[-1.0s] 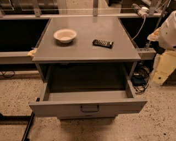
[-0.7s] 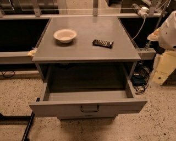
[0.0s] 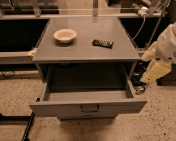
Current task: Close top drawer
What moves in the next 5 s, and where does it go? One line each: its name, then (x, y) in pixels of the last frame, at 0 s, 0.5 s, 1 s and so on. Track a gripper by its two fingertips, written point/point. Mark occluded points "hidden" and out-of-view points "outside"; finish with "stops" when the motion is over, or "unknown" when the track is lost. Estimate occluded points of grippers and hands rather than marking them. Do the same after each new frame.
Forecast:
grey drawer with black handle: (88, 90) (88, 90) (88, 90) (88, 90) (88, 90) (88, 90) (88, 90) (88, 88) (88, 86) (87, 82) (87, 78)
robot gripper with yellow fingers: (142, 58)/(141, 80) (136, 71)/(136, 80) (134, 80)/(134, 84) (132, 86)/(132, 90) (126, 101)/(126, 104) (123, 109)/(123, 112) (123, 108)/(123, 112) (123, 103)/(123, 107) (122, 98)/(122, 102) (121, 92)/(121, 96) (121, 87)/(121, 90)

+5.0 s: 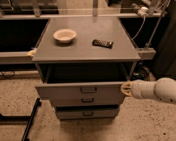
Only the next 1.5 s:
grey drawer with black handle: (87, 78) (87, 76) (87, 73) (87, 72)
robot gripper with yellow fingers: (121, 87)/(121, 90) (120, 83)/(120, 86) (119, 80)/(119, 83) (119, 79)/(119, 81)

